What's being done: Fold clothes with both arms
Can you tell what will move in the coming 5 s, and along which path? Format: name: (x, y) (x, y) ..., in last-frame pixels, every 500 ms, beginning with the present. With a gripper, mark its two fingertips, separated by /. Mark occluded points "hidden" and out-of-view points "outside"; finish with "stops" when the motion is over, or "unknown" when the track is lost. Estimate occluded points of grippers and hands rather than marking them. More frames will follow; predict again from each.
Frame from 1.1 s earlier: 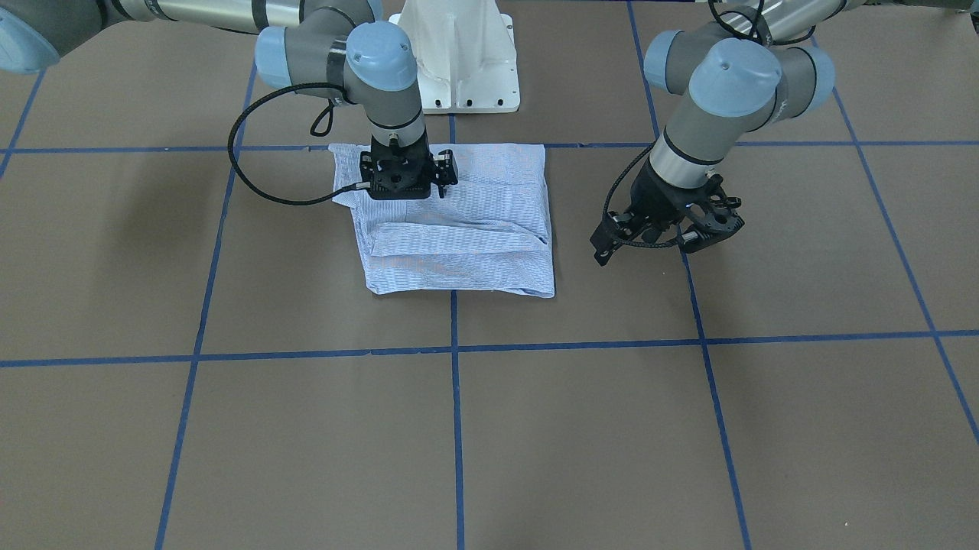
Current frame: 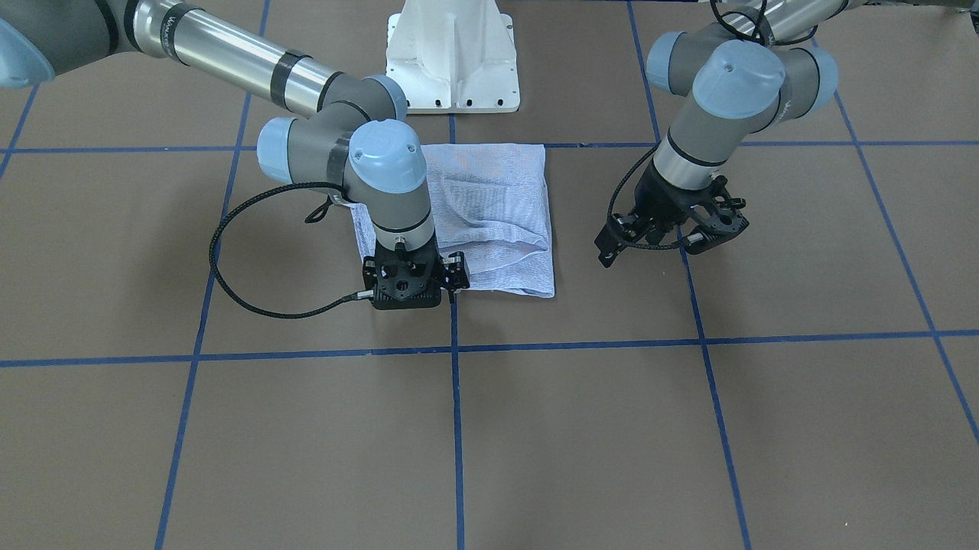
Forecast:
robot's left gripper: (648, 246)/(605, 263) (679, 256)/(633, 271) (863, 300)/(799, 302) outside outside outside outside outside outside stops
robot's right gripper: (450, 297)/(396, 300) (426, 312)/(366, 314) (256, 334)/(181, 345) (0, 316)/outside outside outside outside stops

